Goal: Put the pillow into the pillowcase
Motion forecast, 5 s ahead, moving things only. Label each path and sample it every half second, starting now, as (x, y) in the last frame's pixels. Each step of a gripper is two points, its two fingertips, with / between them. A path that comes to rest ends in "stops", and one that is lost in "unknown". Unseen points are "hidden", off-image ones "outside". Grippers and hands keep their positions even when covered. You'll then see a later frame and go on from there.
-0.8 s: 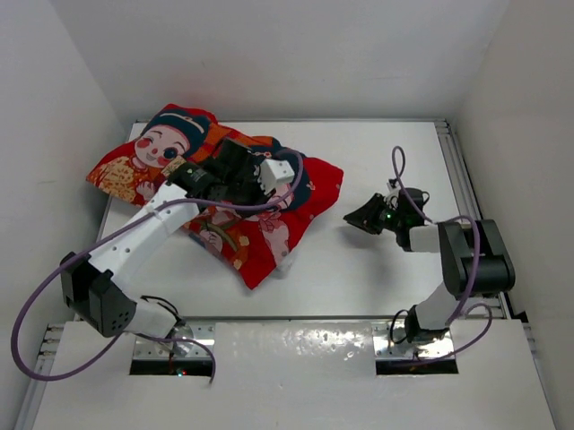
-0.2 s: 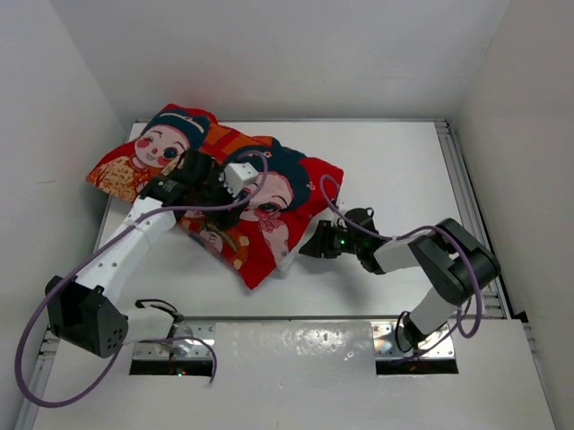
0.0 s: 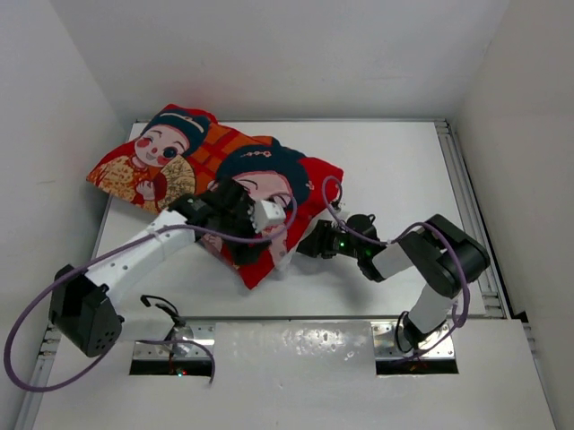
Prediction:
red cartoon-print pillowcase: (222, 186) (220, 185) (219, 180) (216, 168) (212, 157) (211, 167) (221, 183) (228, 194) (229, 197) (245, 187) (253, 182)
robot's left gripper: (247, 236)/(256, 261) (252, 249)/(259, 269) (259, 246)/(260, 248) (264, 231)/(265, 233) (279, 201)/(280, 204) (281, 218)/(281, 221) (286, 230)/(286, 235) (273, 208)/(276, 245) (121, 158)/(157, 165) (102, 166)/(137, 166) (140, 190)/(170, 193)
robot's right gripper: (293, 247)/(302, 247) (285, 253)/(295, 252) (282, 251)/(293, 250) (267, 216)/(267, 216) (222, 178)/(223, 178) (260, 223)/(278, 222) (314, 243)/(331, 247) (340, 208)/(359, 217) (300, 199)/(315, 209) (338, 156)/(339, 156) (349, 181)/(370, 191)

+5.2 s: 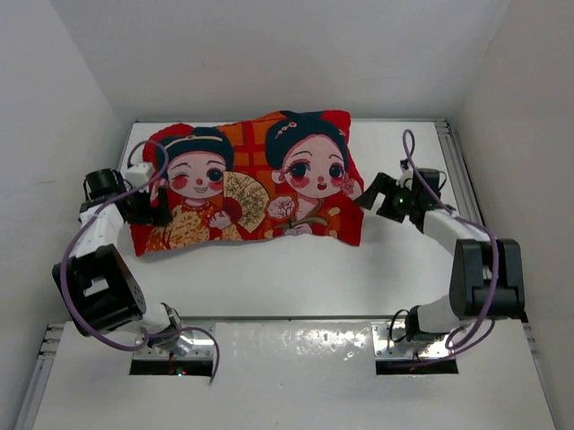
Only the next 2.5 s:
robot's left gripper: (143, 214)/(173, 217) (158, 217)/(161, 217) (159, 216)/(160, 216) (126, 214)/(154, 215) (91, 198)/(130, 198) (73, 210)/(115, 204)
robot's right gripper: (354, 202)/(375, 211) (342, 226)/(343, 227) (351, 228)/(352, 228) (343, 228)/(362, 238) (386, 202)/(414, 216) (391, 211)/(421, 224)

